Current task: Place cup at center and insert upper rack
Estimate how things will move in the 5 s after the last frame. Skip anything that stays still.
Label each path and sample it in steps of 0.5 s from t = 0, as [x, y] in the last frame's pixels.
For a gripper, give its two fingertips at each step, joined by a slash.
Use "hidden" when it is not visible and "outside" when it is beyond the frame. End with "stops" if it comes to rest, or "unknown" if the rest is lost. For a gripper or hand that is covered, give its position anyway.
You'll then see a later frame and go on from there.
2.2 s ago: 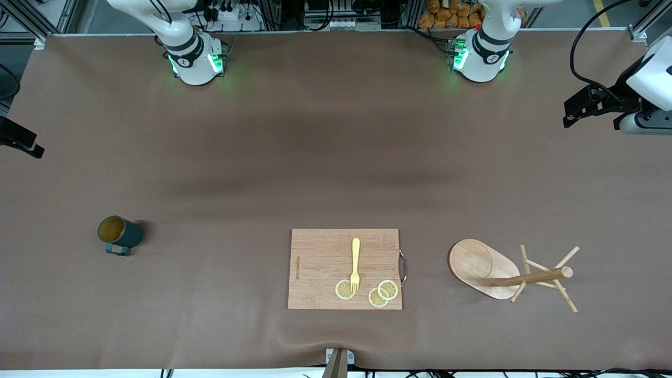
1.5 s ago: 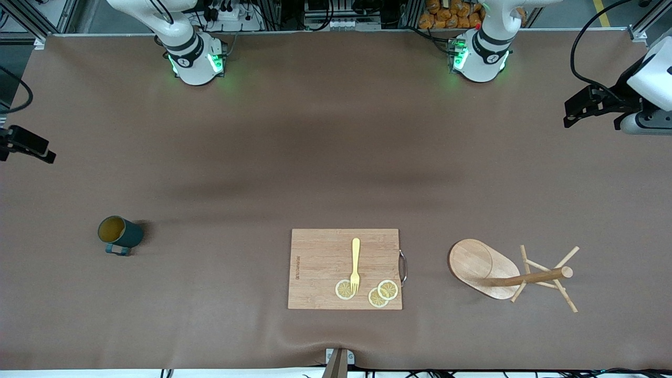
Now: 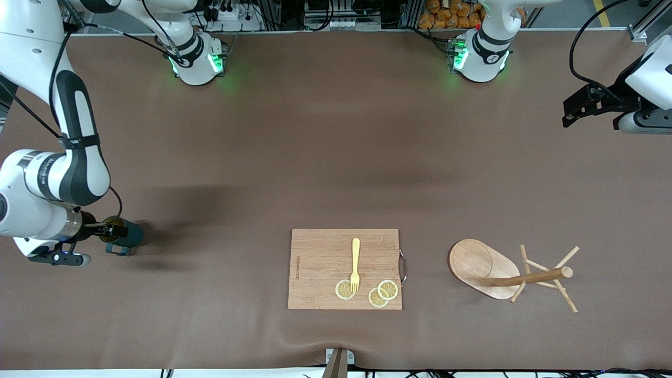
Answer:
dark teal mug: [121, 234] [121, 235] [122, 235] [123, 233] [126, 229] [144, 220] [209, 203] [276, 190] [314, 186] [333, 180] [341, 178]
robot's right gripper: [93, 230]/[123, 233] [111, 229]/[131, 232] [120, 229]/[132, 231] [127, 230]/[131, 230] [127, 228]/[128, 228] [150, 219]/[151, 220] [217, 208]/[218, 209] [284, 196]/[285, 196] [319, 193]/[319, 194] [337, 187]/[337, 188] [350, 186]/[350, 187]

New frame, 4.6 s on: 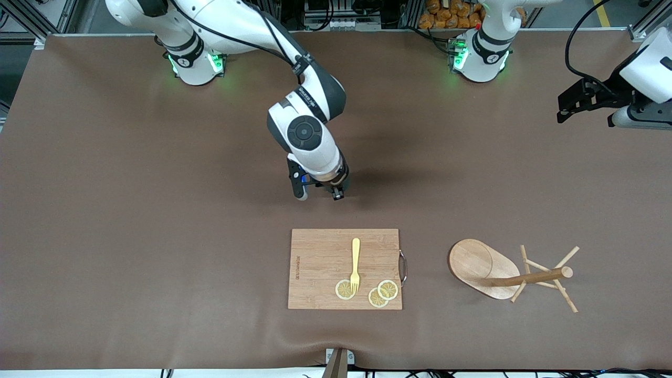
dark teal mug: [335, 180] [342, 178] [349, 176] stops
robot's left gripper: [560, 120]/[606, 123] [559, 119]/[605, 122] [560, 119]/[607, 122] [561, 119]/[607, 122] [559, 119]/[605, 122] [559, 119]/[605, 122] [559, 119]/[606, 122] [561, 121]/[607, 124] [504, 118]/[549, 126] [424, 118]/[467, 122] [352, 126]/[390, 128]
robot's right gripper: [338, 187]/[339, 188] [350, 186]/[351, 187] [355, 183]/[355, 184] [355, 182]/[356, 188] [352, 173]/[357, 197] [349, 173]/[354, 200] [337, 175]/[343, 203] [297, 173]/[309, 202] [239, 177]/[260, 203] [177, 185]/[205, 203] [102, 193]/[134, 202]

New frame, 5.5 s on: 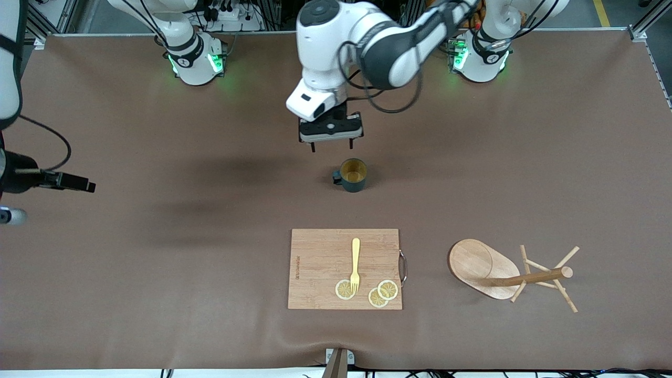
robot's left gripper: [314, 149]/[348, 145] [302, 158]/[331, 148] [302, 165]/[329, 155] [304, 172]/[330, 164] [307, 174]/[333, 167] [312, 171]/[337, 162] [313, 178]/[339, 170] [312, 181]/[338, 174] [312, 183]/[337, 176] stops
robot's right gripper: [58, 184]/[92, 187] [65, 164]/[99, 165] [43, 168]/[81, 169] [44, 168]/[82, 169] [37, 167]/[76, 168] [15, 167]/[59, 166] [19, 165]/[64, 164] [22, 158]/[71, 156] [17, 156]/[66, 155] [6, 155]/[56, 154] [2, 154]/[52, 154]

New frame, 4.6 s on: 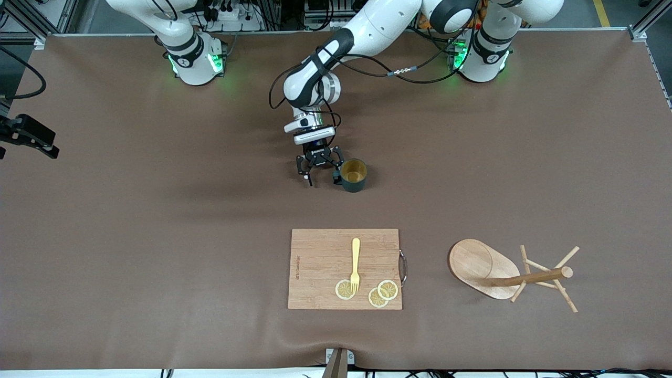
dark teal mug: [352, 175] [353, 175] [351, 175] [345, 178] [342, 179] [347, 182] [361, 184] [392, 189] [418, 204] [437, 221] [448, 237]
robot's left gripper: [313, 185]/[338, 178] [315, 187]/[340, 180] [320, 188]/[337, 184] [327, 188]/[329, 187] [323, 191]/[325, 190] [324, 196]/[325, 196] [337, 202]/[338, 201] [363, 207]/[364, 206] [385, 219]/[386, 218] [409, 232]/[409, 230] [433, 256]/[433, 254]

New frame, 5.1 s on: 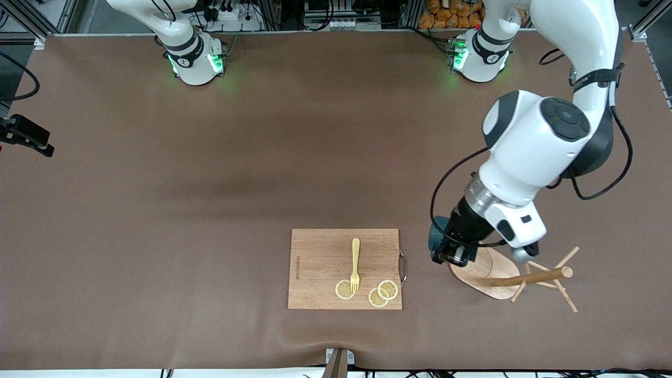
dark teal mug: [449, 239] [463, 261] [473, 260] [495, 256] [501, 251] [504, 250] [508, 252] [518, 254] [520, 260] [519, 267] [519, 274]
robot's left gripper: [436, 261]/[436, 259] [452, 283]/[452, 281] [462, 280]/[462, 278] [491, 276]/[490, 274] [494, 269]/[494, 267] [498, 265]/[498, 264] [504, 267]/[504, 265] [517, 272]/[517, 271] [525, 276]/[524, 275] [542, 279]/[541, 278] [539, 282]/[534, 274]

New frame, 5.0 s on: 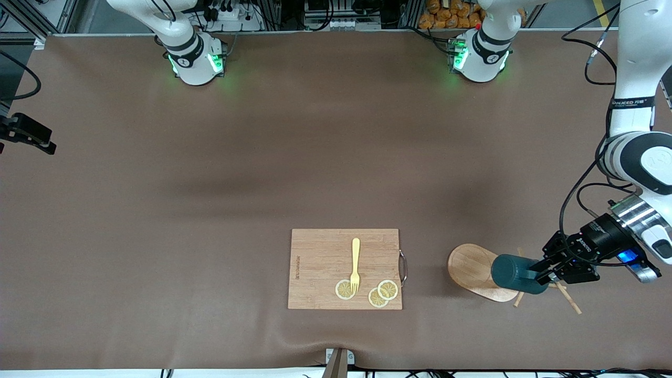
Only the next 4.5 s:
robot's left gripper: [539, 282]/[534, 274] [553, 290]/[535, 263] [552, 280]/[548, 256] [547, 252]/[565, 235] [549, 210]/[581, 202] [546, 178]/[586, 175] [541, 155]/[584, 154] [545, 135]/[591, 137] [551, 124]/[598, 126] [548, 119]/[596, 122]

